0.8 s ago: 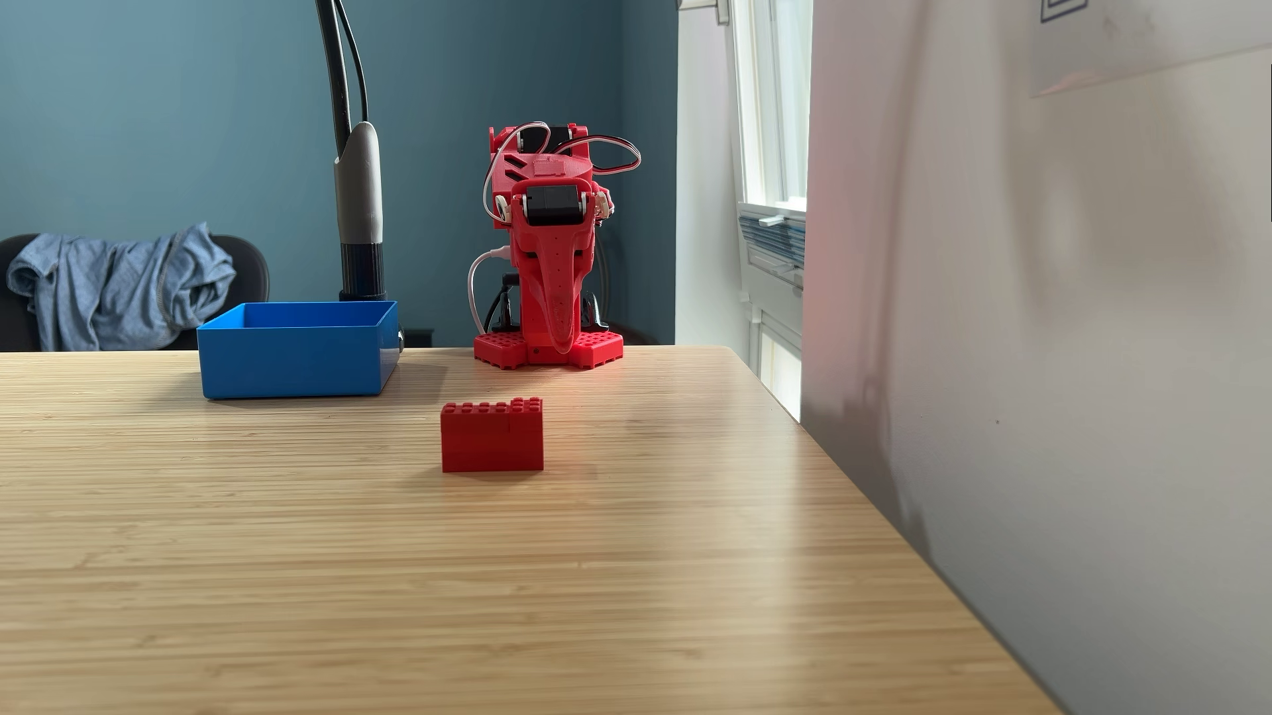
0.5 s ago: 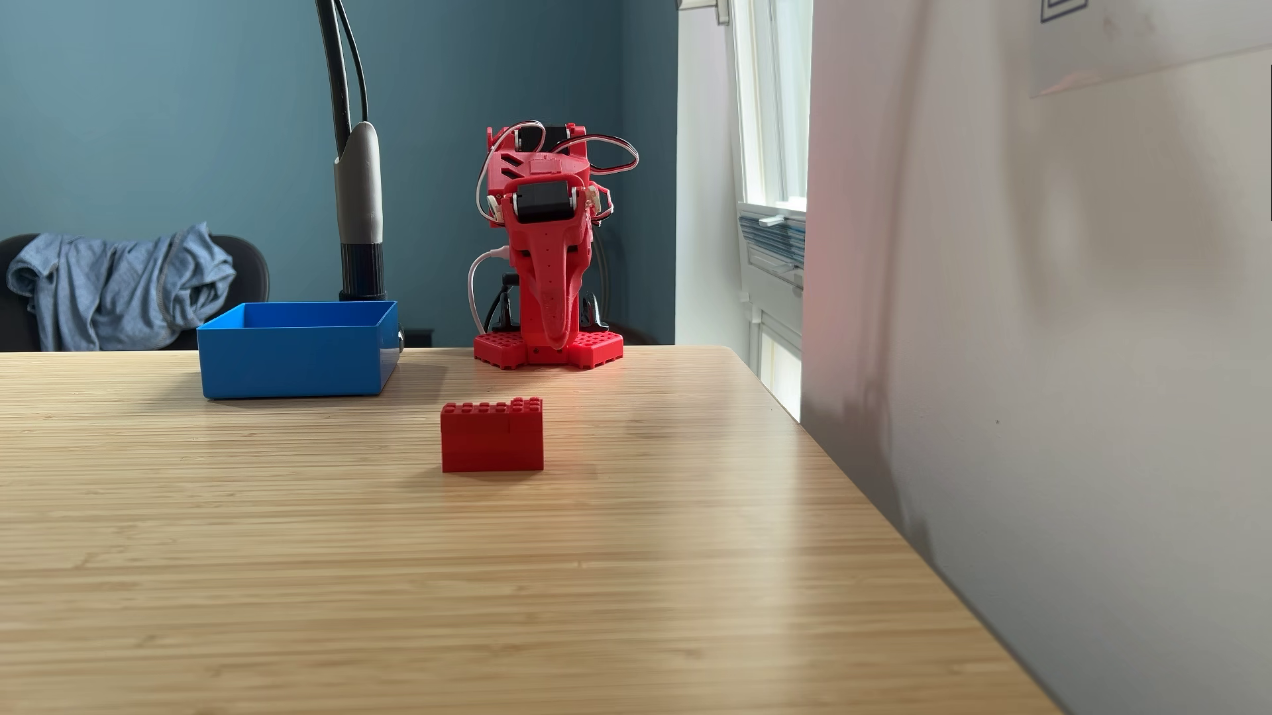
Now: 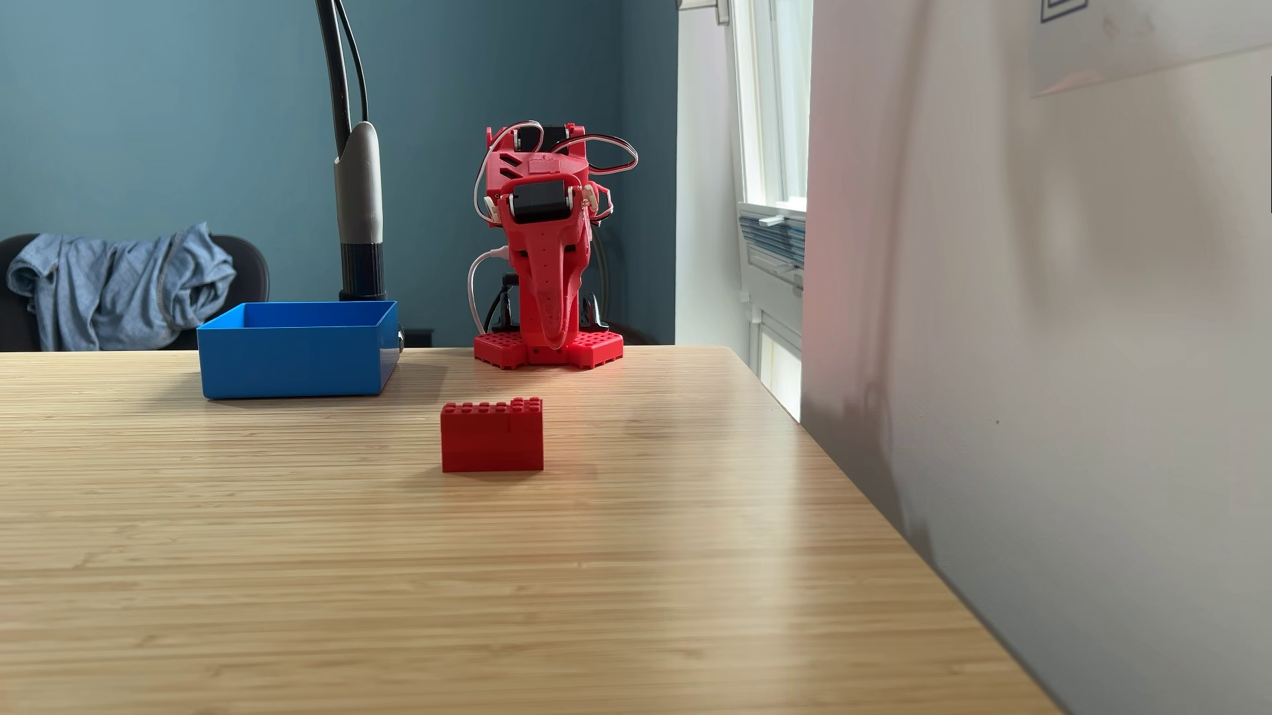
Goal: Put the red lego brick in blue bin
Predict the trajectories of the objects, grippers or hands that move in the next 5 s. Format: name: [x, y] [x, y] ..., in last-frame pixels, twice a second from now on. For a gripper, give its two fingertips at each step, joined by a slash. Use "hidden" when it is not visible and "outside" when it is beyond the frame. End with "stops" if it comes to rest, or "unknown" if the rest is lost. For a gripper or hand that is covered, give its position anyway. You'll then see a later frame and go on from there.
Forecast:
red lego brick: [491, 435] [491, 435] [491, 435] [491, 435] [491, 435] [491, 435] [491, 435] [492, 434] [484, 433] [438, 401] [365, 322]
gripper: [555, 378]/[555, 378] [552, 375]/[552, 375] [550, 347]/[547, 340] [512, 351]/[505, 337] [493, 371]/[476, 358] [487, 383]/[463, 382] [482, 439]/[461, 447] [502, 468]/[487, 479] [505, 471]/[497, 476] [454, 452]/[443, 458] [371, 376]/[357, 379]

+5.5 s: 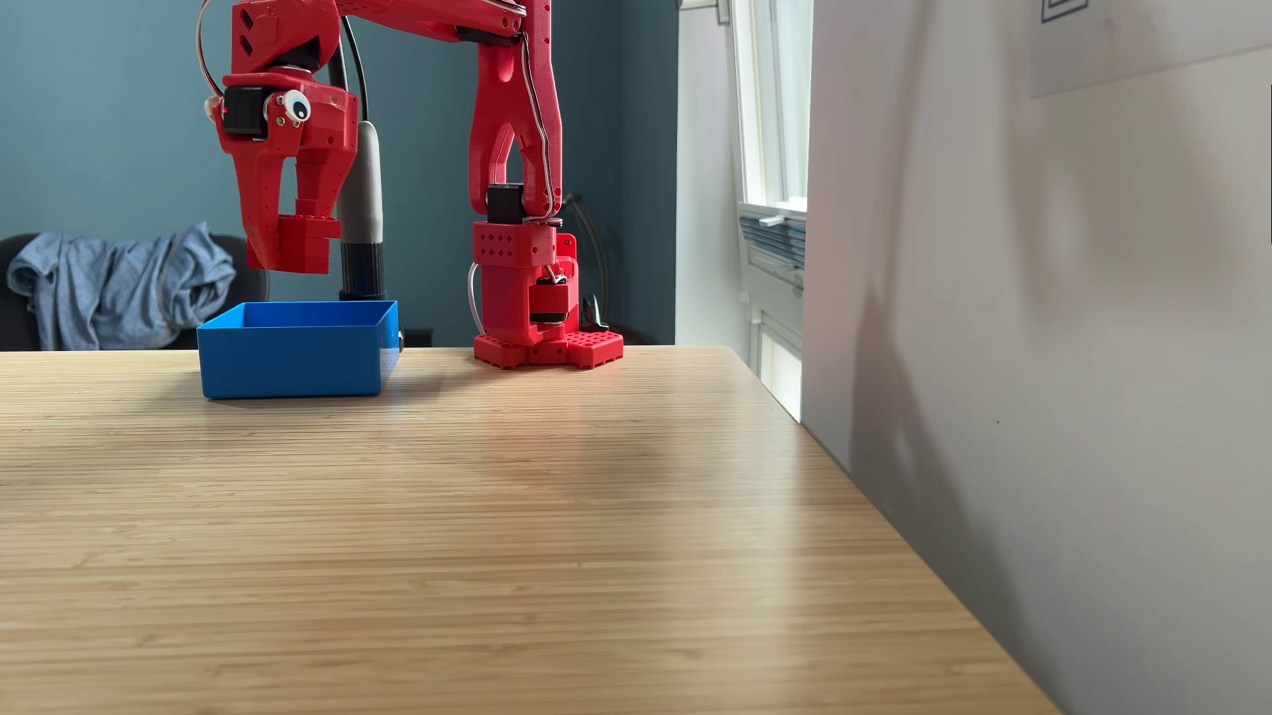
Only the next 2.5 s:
red lego brick: [292, 242] [284, 266] [294, 300] [304, 336] hidden hidden
gripper: [302, 280]/[285, 280] [290, 289]/[274, 291] [308, 324]/[294, 327] [315, 358]/[302, 361] [315, 359]/[291, 365] [306, 286]/[292, 289]

